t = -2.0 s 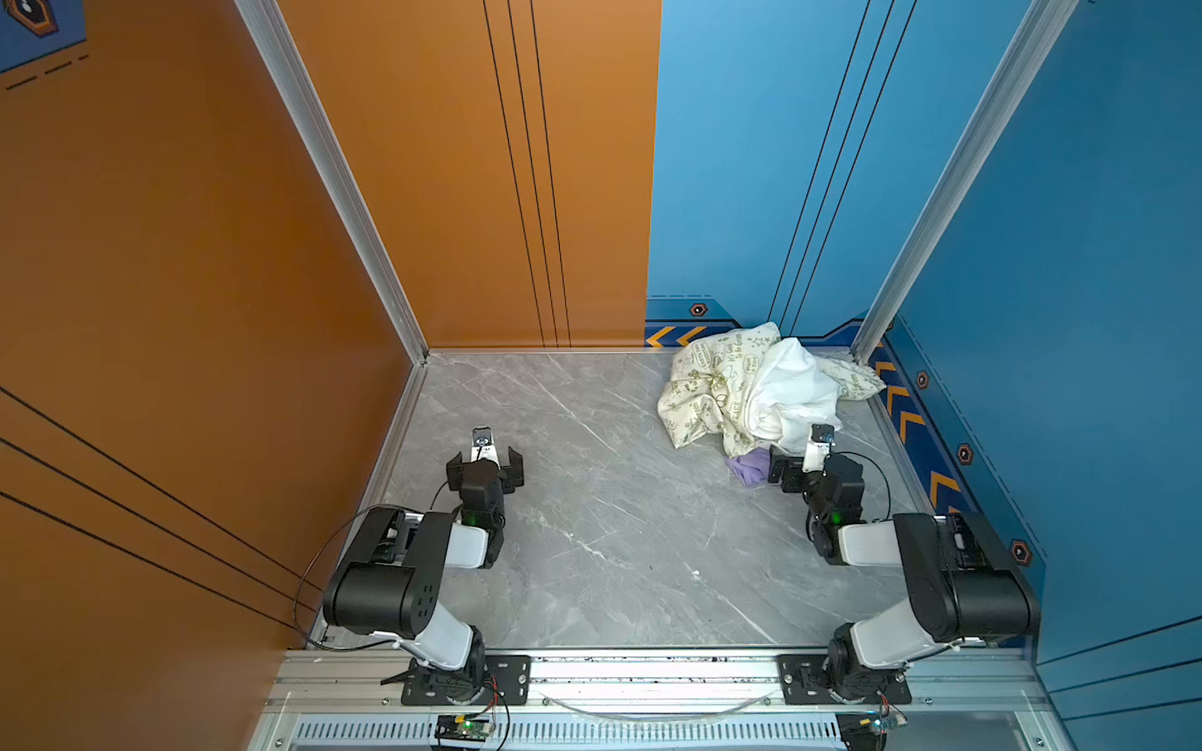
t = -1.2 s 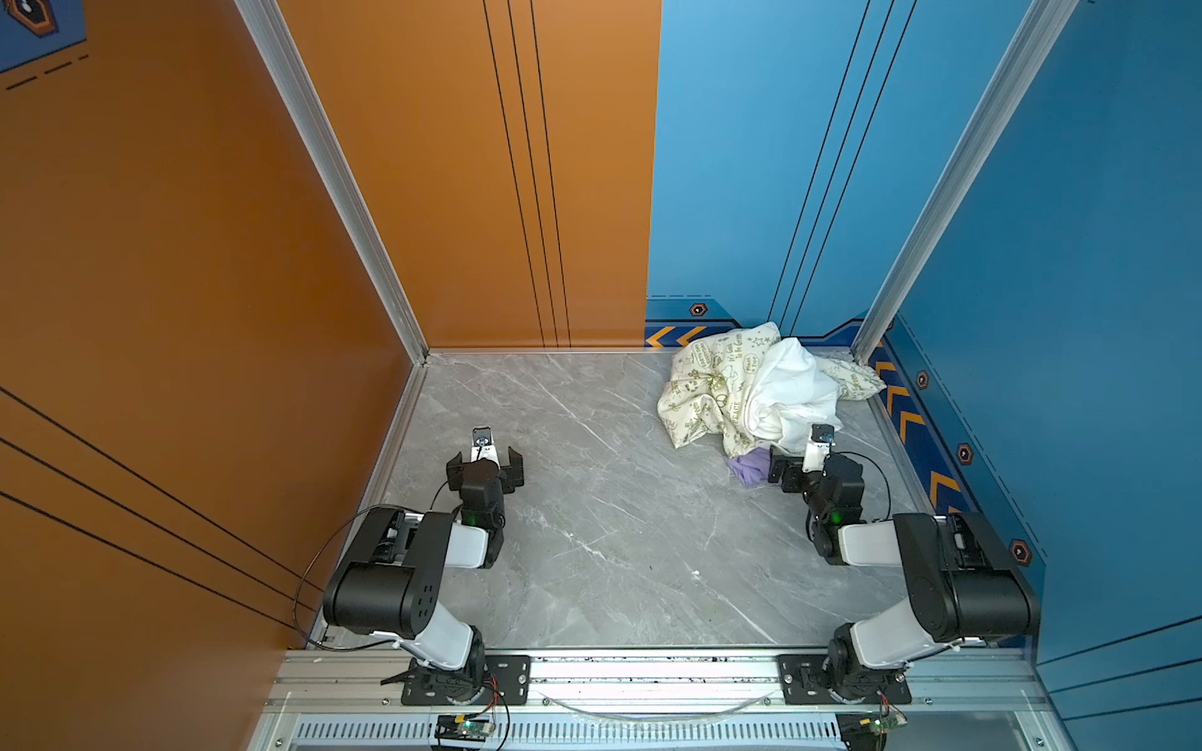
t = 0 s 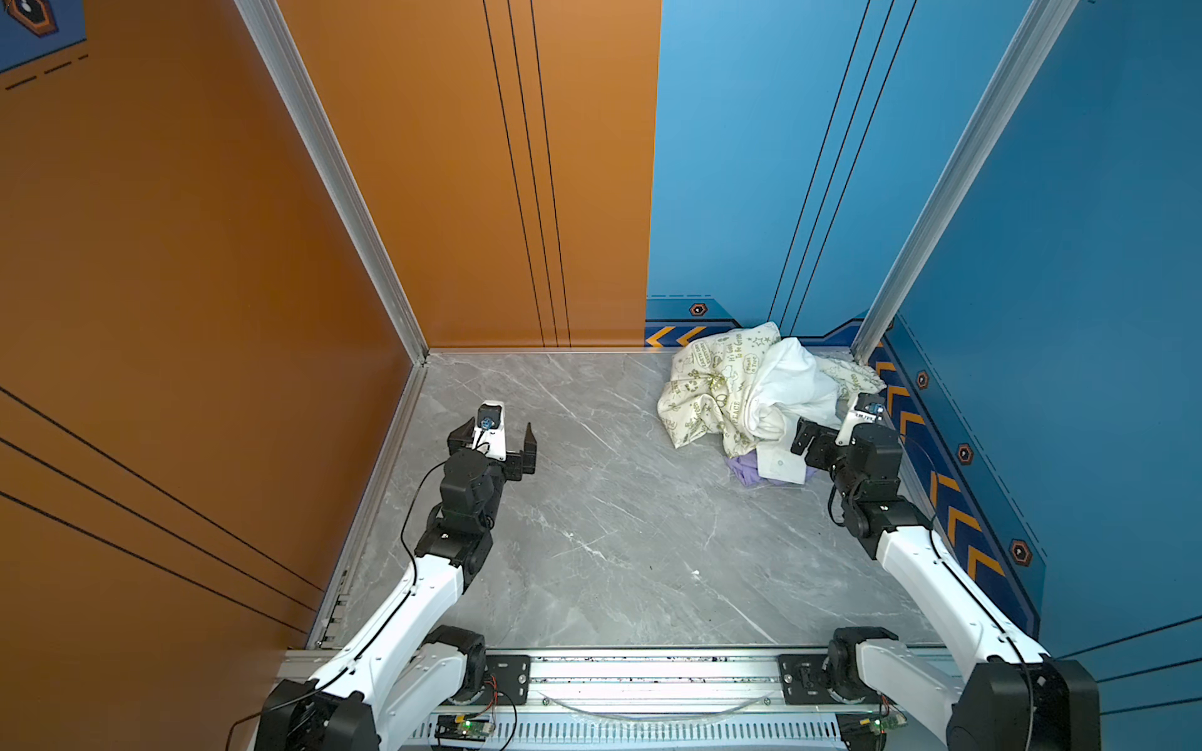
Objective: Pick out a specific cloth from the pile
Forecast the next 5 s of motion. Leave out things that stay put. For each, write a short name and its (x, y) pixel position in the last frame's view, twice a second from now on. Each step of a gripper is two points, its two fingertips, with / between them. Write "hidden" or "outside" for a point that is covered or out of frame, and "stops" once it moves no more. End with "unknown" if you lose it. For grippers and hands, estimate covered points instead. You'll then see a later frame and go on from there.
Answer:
purple cloth: (764, 458) (764, 458) hidden hidden hidden hidden hidden (774, 415) (782, 411) (795, 410) (817, 421)
white cloth: (791, 392) (791, 392) (791, 392) (791, 392) (791, 392) (792, 389) (790, 380) (782, 371) (774, 367) (768, 368) (766, 377)
robot's right gripper: (801, 421)/(849, 435) (750, 464)/(785, 470) (730, 464)/(754, 459) (733, 473)/(749, 466) (745, 472)/(755, 468) (754, 458)/(756, 457) (779, 427)/(780, 427) (795, 404)/(797, 404) (817, 389)/(819, 389) (842, 375)/(844, 376) (875, 345)/(877, 345)

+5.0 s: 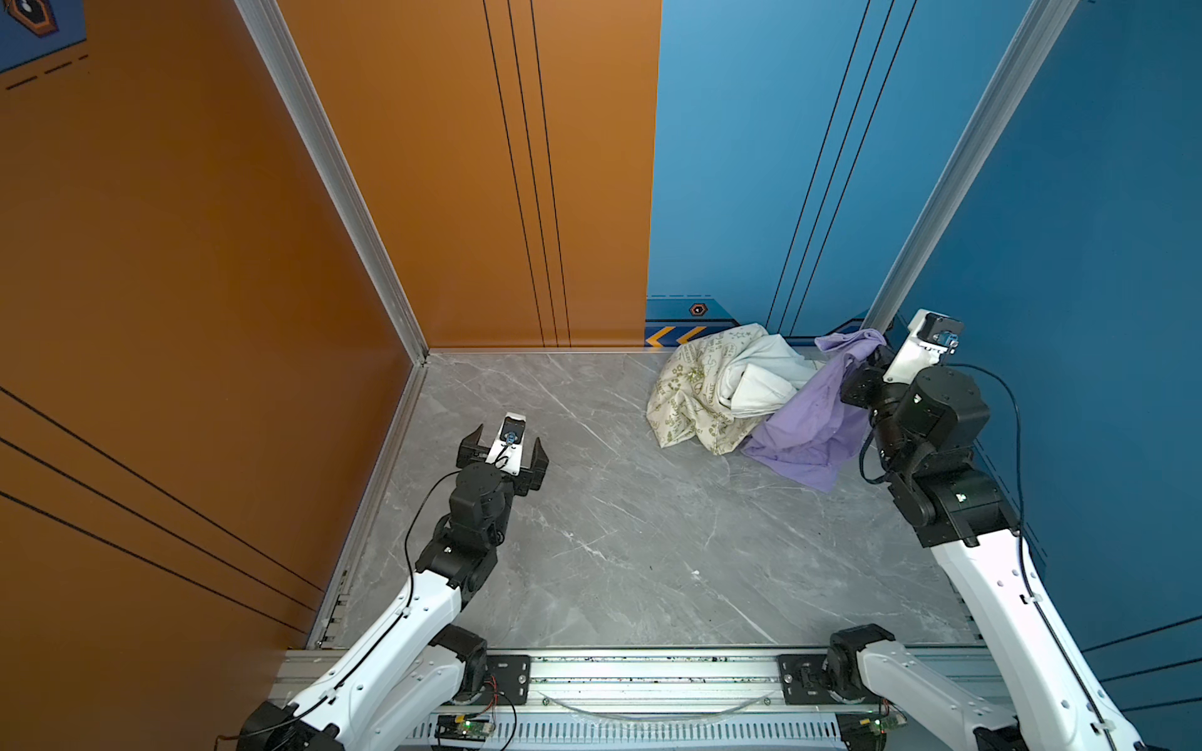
purple cloth: (817, 421) (814, 427) (749, 467) (725, 488) (725, 488) (725, 488) (725, 488) (725, 488) (725, 488) (717, 480) (699, 467)
white cloth: (766, 377) (766, 405) (773, 404) (779, 406) (779, 406) (779, 406) (779, 406) (779, 406) (779, 406) (778, 407) (774, 414)
robot's left gripper: (484, 427)/(536, 440) (487, 427)/(538, 441) (489, 428)/(541, 442) (491, 428)/(543, 442) (492, 428)/(543, 442) (492, 428)/(543, 442) (517, 434)/(565, 458) (544, 439)/(587, 471) stops
robot's right gripper: (875, 345)/(877, 345) (846, 313)/(849, 313) (682, 374)/(687, 372) (680, 411)/(720, 391) (796, 428)/(837, 442) (843, 466)/(871, 501) (838, 489)/(860, 524) (839, 509)/(848, 526) (840, 508)/(841, 509) (852, 454)/(853, 455) (792, 376)/(793, 377)

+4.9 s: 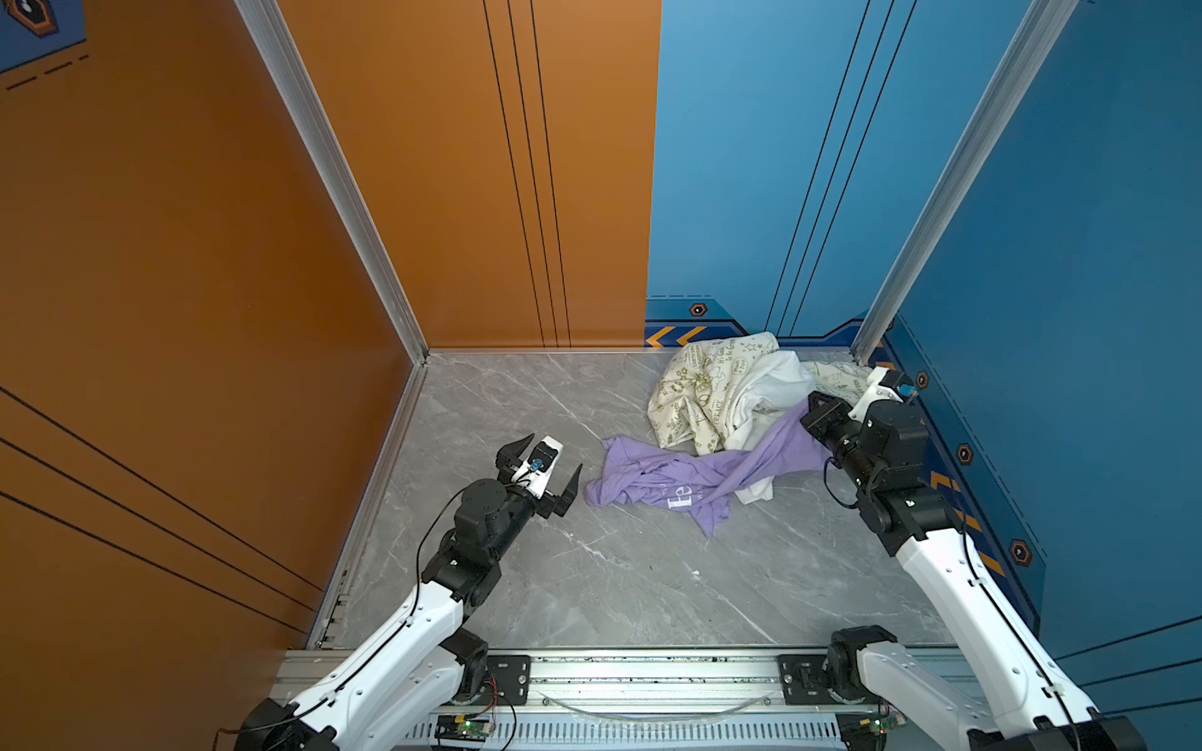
purple cloth: (706, 469) (669, 460) (654, 473) (649, 480) (650, 481) (650, 481) (652, 482) (654, 479) (624, 467) (533, 352) (518, 406)
robot's left gripper: (535, 437)/(580, 466) (532, 435)/(578, 464) (516, 431)/(565, 455) (515, 431)/(564, 455) (557, 429)/(605, 449) (601, 444)/(645, 462) (617, 462)/(658, 478) (625, 471)/(639, 473) (597, 442)/(602, 443) (504, 305)/(510, 304) (500, 410)/(505, 410)
robot's right gripper: (812, 394)/(812, 395) (663, 346)/(664, 346) (583, 385)/(584, 384) (643, 447)/(660, 441) (665, 440)/(705, 429) (713, 424)/(762, 422) (727, 425)/(774, 427) stops

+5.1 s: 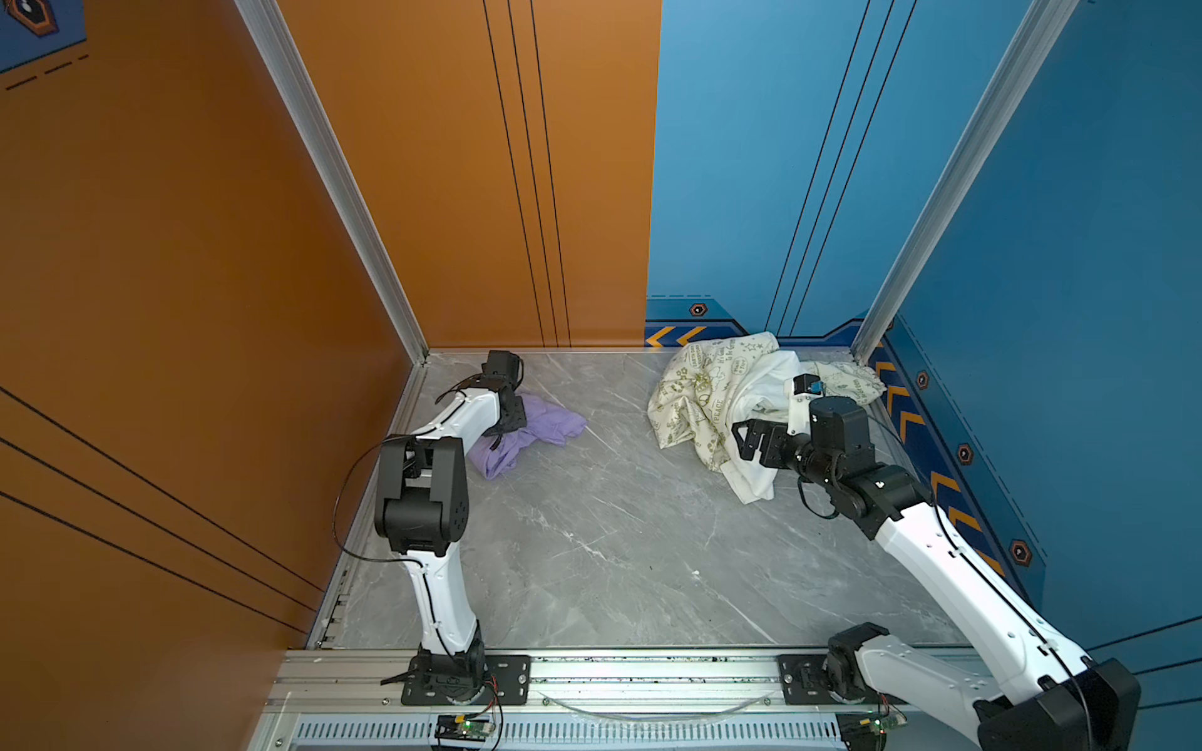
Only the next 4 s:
robot's left gripper: (495, 424)/(505, 422) (470, 398)/(514, 381) (499, 428)/(537, 410) (502, 439)/(540, 423) (479, 391)/(527, 383) (461, 459)/(511, 454) (452, 466)/(500, 458) (458, 462)/(504, 455) (459, 459)/(505, 452)
robot's right gripper: (734, 427)/(779, 433) (732, 430)/(776, 435) (732, 434)/(776, 439) (733, 433)/(776, 439) (751, 432)/(797, 437) (799, 451)/(850, 465) (790, 459)/(840, 466) (772, 462)/(818, 464) (778, 445)/(824, 449)

